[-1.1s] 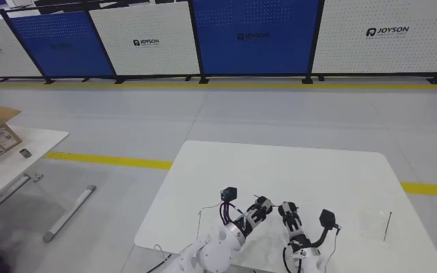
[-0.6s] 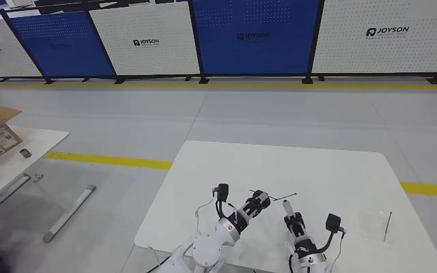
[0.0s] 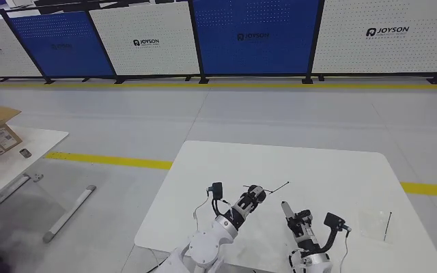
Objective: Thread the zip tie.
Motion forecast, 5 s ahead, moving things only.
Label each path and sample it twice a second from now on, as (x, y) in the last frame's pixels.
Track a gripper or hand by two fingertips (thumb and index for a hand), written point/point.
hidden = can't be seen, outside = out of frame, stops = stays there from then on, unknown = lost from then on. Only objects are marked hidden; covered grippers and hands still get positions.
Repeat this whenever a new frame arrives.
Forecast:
black zip tie: (258, 188) (255, 186) (255, 186) (259, 187) (259, 187) (262, 187) (264, 188) stops
black zip tie: (279, 188) (277, 183) (277, 183) (280, 185) (281, 185) (282, 186) (285, 188) (286, 191) (286, 192) (285, 194) (281, 196)
robot's left gripper: (262, 184)/(262, 184) (259, 181)/(259, 181) (259, 182)/(259, 182) (264, 183)/(264, 183) (264, 183)/(264, 183) (265, 183)/(265, 183) (268, 185)/(268, 185) (270, 187)/(270, 187) (270, 188)/(270, 188) (274, 189)/(274, 188) (271, 186)/(271, 186)
robot's right gripper: (282, 202)/(301, 211) (281, 205)/(309, 211) (267, 208)/(302, 201) (266, 206)/(297, 201) (270, 201)/(301, 199) (268, 198)/(285, 196) (268, 196)/(282, 194) (271, 194)/(278, 193) (275, 193)/(275, 193) (272, 194)/(272, 194) (270, 196)/(270, 196)

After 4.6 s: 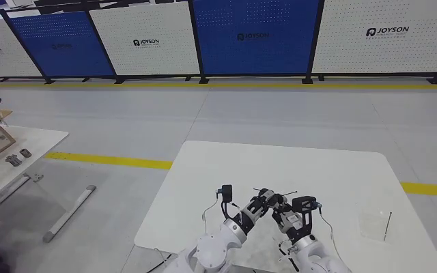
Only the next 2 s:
black zip tie: (268, 192) (265, 190) (261, 189) (260, 187) (250, 186)
black zip tie: (285, 195) (280, 197) (275, 199) (275, 197) (263, 193)
robot's left gripper: (273, 188)/(274, 188) (269, 185)/(269, 184) (266, 184)/(266, 183) (267, 185)/(267, 184) (255, 180)/(255, 179)
robot's right gripper: (272, 195)/(272, 195) (269, 197)/(269, 197) (268, 197)/(268, 197) (268, 198)/(268, 198) (281, 197)/(303, 195)

